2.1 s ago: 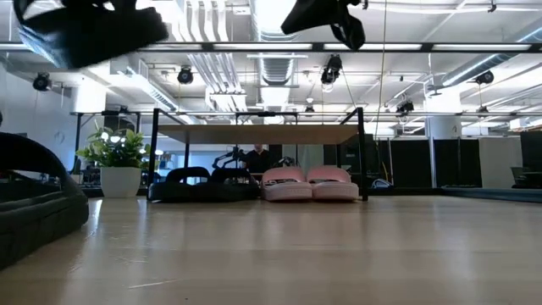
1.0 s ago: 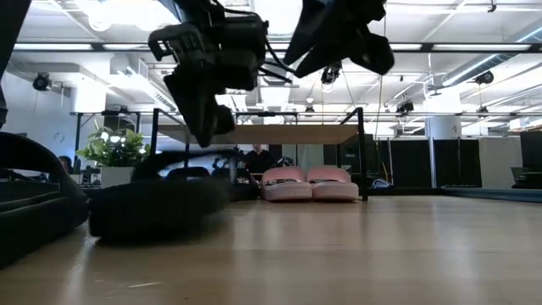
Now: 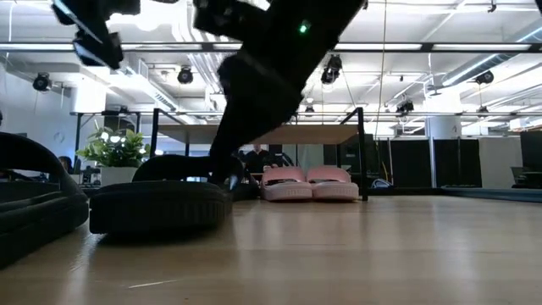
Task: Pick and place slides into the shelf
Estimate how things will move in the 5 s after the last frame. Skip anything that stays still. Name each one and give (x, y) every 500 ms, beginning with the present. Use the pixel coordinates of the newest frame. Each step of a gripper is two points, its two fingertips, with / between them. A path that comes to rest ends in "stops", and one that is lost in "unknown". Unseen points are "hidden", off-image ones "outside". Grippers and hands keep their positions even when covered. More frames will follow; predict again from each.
black slide sandal: (164, 197) (171, 192) (170, 90) (220, 94) (242, 111) stops
robot's left gripper: (114, 60)/(105, 37) (95, 66)/(85, 43) (76, 69)/(65, 46) (78, 59)/(67, 38) (85, 63)/(77, 44) (96, 68)/(92, 53) (96, 71)/(93, 55) (92, 67)/(89, 50) (79, 76)/(68, 56) outside outside
robot's right gripper: (214, 152)/(223, 143) (184, 164)/(189, 150) (194, 110)/(195, 109) (233, 80)/(234, 80) (244, 105)/(244, 105) (244, 119)/(244, 117) (246, 120)/(248, 113) (233, 66)/(236, 63) (191, 26)/(193, 34) (71, 26)/(103, 51) outside

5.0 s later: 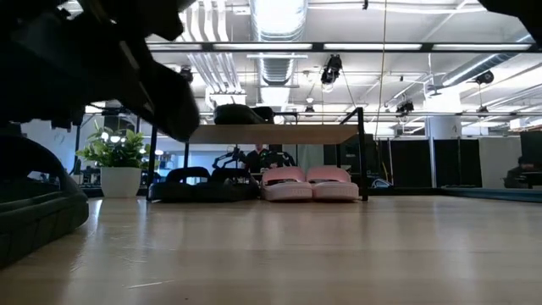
black slide sandal: (31, 200) (36, 203) (140, 161) (202, 202) (203, 196) (198, 193) (173, 184) (211, 94) (276, 66) (294, 94) (285, 109)
robot's left gripper: outside outside (20, 217)/(16, 202) (140, 144)/(138, 130) (118, 140)/(114, 127) (117, 119)/(112, 103) (111, 125)/(106, 109) (109, 129)/(104, 113) (121, 126)/(117, 112) (127, 127)/(123, 113) (135, 131)/(132, 118)
robot's right gripper: outside (40, 164)/(40, 164) (103, 166)/(103, 166) (180, 136)/(181, 136) (204, 152)/(215, 145) (191, 163)/(200, 144) (174, 160)/(181, 152) (207, 53)/(208, 53) (290, 48)/(290, 48) (286, 105)/(286, 105) (274, 105)/(274, 105)

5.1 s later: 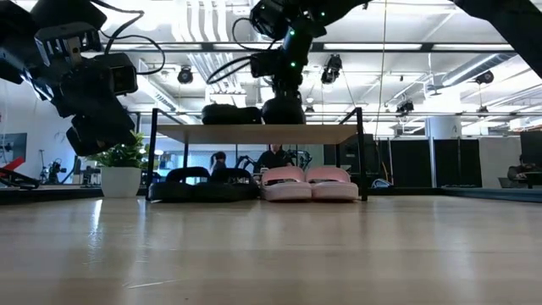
robot's left gripper: (135, 131)/(133, 118) (133, 130)/(130, 118) (132, 130)/(129, 118) (125, 131)/(122, 117) (137, 96)/(131, 80) (153, 2)/outside outside outside (96, 17)/(85, 1) (107, 31)/(97, 17) (123, 60)/(113, 46)
robot's right gripper: (276, 107)/(276, 107) (281, 111)/(281, 107) (285, 110)/(285, 105) (277, 88)/(278, 83) (241, 19)/(247, 24) outside outside outside outside (410, 17)/(406, 26) (418, 21)/(412, 30)

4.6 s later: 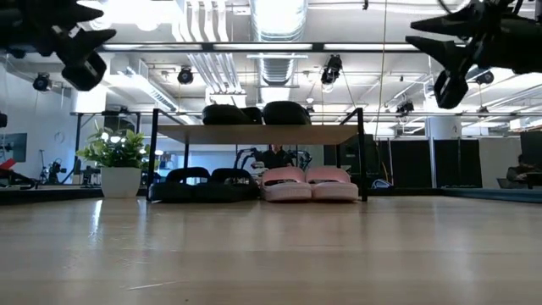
robot's left gripper: (111, 33)/(100, 18) (124, 65)/(115, 52) (136, 83)/(129, 74) stops
robot's right gripper: (409, 28)/(406, 37) (417, 27)/(412, 35) (413, 45)/(408, 52) (409, 54)/(404, 60) stops

